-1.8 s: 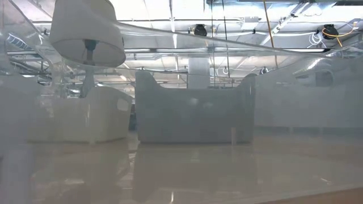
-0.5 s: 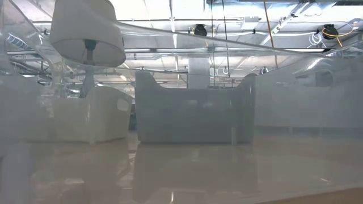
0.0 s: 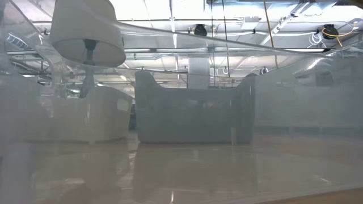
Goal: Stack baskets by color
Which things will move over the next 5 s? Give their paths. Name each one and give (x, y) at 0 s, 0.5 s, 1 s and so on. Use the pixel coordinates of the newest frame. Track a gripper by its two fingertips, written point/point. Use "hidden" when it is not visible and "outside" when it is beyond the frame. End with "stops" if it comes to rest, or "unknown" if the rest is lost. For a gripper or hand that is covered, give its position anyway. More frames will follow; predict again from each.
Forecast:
gray plastic basket: (358, 1) (347, 2) hidden hidden (221, 1) (204, 2) (193, 3) (192, 10) (189, 29) (191, 50) (194, 58)
robot's left gripper: outside outside outside outside outside outside outside outside outside (199, 28)/(199, 28) (201, 32)/(201, 31)

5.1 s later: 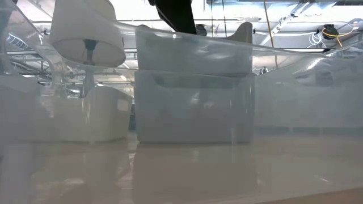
gray plastic basket: (194, 59) (195, 83) (195, 92) stops
clear plastic basket: (190, 118) (190, 118) (190, 118) (190, 118) (190, 118) (190, 118) (204, 97) (228, 61) (256, 28) (301, 5) (311, 5)
robot's left gripper: (201, 32)/(201, 31) (206, 38)/(208, 36) outside outside outside outside outside outside outside outside outside
robot's right gripper: outside outside outside outside outside/(269, 38) (361, 46)/(295, 64) (345, 72)/(322, 76) outside outside outside outside

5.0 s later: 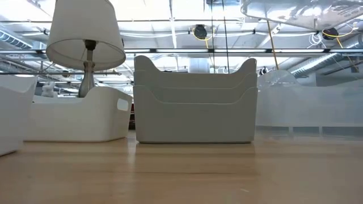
clear plastic basket: (311, 5) (313, 5) (315, 20) (317, 42) (315, 61) (317, 81) (320, 91) stops
robot's right gripper: outside outside outside outside outside outside outside/(352, 54) outside/(350, 33) outside/(339, 3) outside outside

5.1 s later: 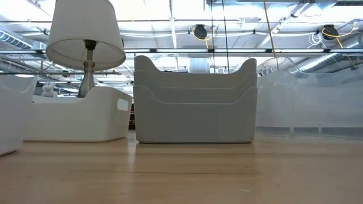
white plastic basket: (8, 116) (18, 75) (77, 19) (129, 4) (146, 5) (155, 7) (159, 8) (170, 7) (196, 6) (209, 4) (208, 3)

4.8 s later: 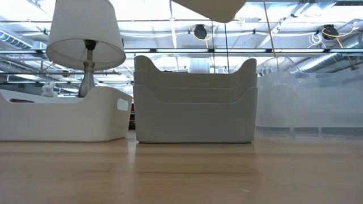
white plastic basket: (209, 2) (207, 5) (208, 12) (208, 14) (206, 12) (197, 10) (187, 7) hidden hidden (88, 12) (76, 39)
robot's left gripper: outside outside outside outside outside outside outside outside outside outside (56, 15)/(56, 14)

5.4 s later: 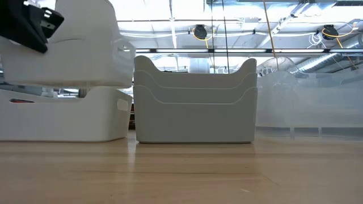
white plastic basket: (65, 60) (64, 71) (62, 79) (60, 97) (60, 102) stops
robot's left gripper: (55, 34)/(55, 34) (56, 47)/(55, 47) (53, 55)/(52, 55) (63, 56)/(54, 53) (91, 8)/outside outside outside stops
robot's right gripper: outside outside outside outside outside outside (201, 39)/(199, 40) (204, 84)/(200, 84) (211, 104)/(207, 103) (213, 111)/(213, 110) (214, 111)/(214, 111)

